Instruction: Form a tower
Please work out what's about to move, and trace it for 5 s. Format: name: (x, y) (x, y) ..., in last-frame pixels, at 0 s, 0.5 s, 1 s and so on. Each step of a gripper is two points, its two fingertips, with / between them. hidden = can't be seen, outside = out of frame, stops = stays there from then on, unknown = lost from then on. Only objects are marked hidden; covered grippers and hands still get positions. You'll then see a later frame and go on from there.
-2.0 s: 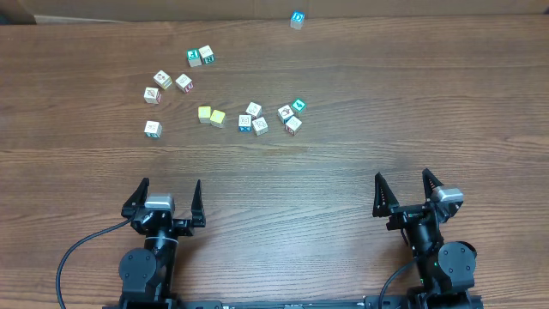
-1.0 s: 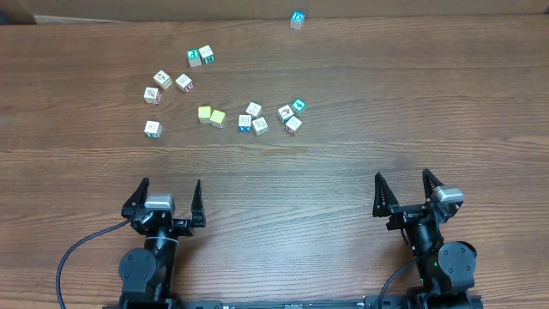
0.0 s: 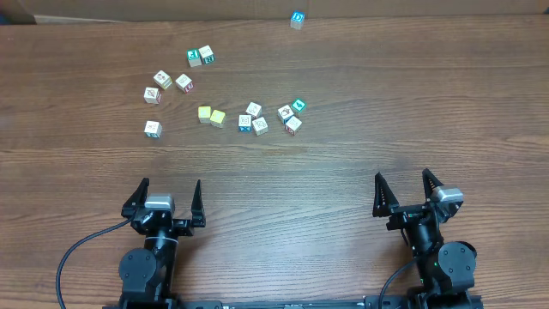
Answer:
robot's left gripper: (148, 181)/(194, 183) (148, 181)/(194, 183) (148, 181)/(194, 183) (148, 181)/(194, 183) (148, 181)/(194, 183) (148, 181)/(194, 182) (150, 176)/(197, 180) (109, 173)/(175, 185) (110, 117)/(176, 131) (148, 72)/(201, 80) (203, 81)/(205, 81)

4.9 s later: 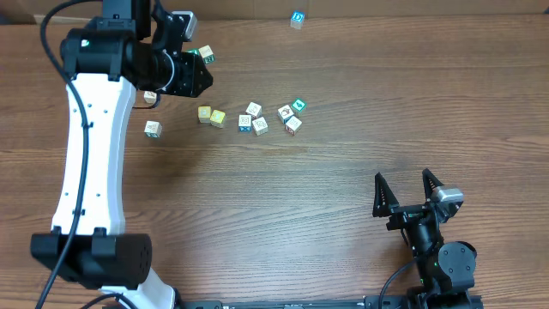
robot's left gripper: (190, 80)/(208, 81) (223, 83)/(223, 83) (242, 90)/(243, 90) (244, 83)/(260, 81) (237, 84)/(272, 78) (242, 91)/(274, 83) (261, 100)/(278, 96) (275, 113)/(294, 110) (281, 124)/(304, 121) (281, 127)/(303, 123) (284, 129)/(302, 124)

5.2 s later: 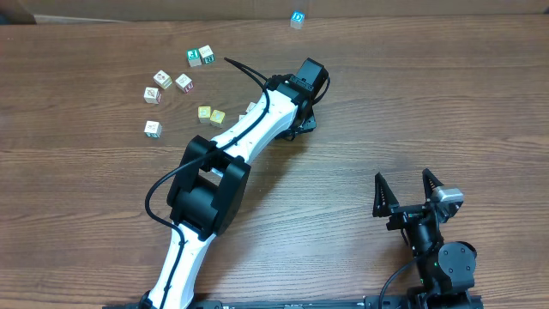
robot's left gripper: (283, 130)/(300, 126) (281, 131)/(297, 127) (280, 127)/(295, 124) (279, 131)/(290, 129) (276, 133)/(292, 132) (278, 132)/(290, 131) (280, 138)/(291, 140) (278, 142)/(299, 146) (281, 142)/(292, 142) stops

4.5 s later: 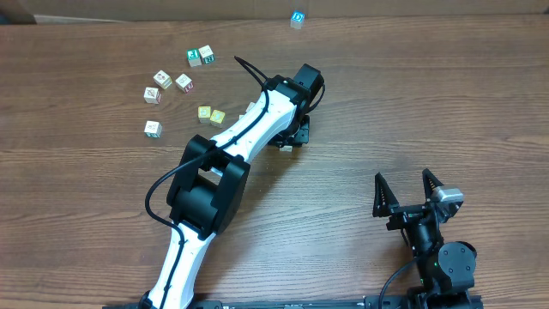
white picture block with dark red side: (286, 144) (284, 147) (282, 149) (272, 152) (273, 153) (277, 164) (274, 169) stops
robot's left gripper: (280, 142)/(291, 142) (278, 142)/(292, 142) (280, 144)/(286, 145) (268, 150)/(275, 150) (264, 149)/(270, 148) (273, 164)/(279, 163) (268, 170)/(274, 169) (265, 164)/(274, 163) (263, 164)/(278, 164) (266, 168)/(277, 168) (261, 170)/(281, 170)

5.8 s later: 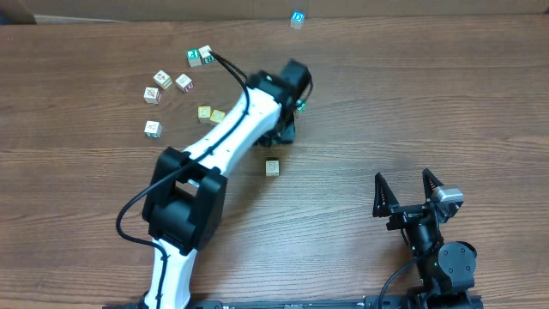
robot's left gripper: (257, 142)/(277, 141) (247, 109)/(250, 109) (245, 110)/(246, 110) (248, 110)/(248, 110) (250, 106)/(250, 106) (247, 107)/(248, 107) (247, 106)/(247, 106) (249, 105)/(249, 105) (260, 107)/(260, 107) (263, 115)/(263, 115) (250, 121)/(250, 121)

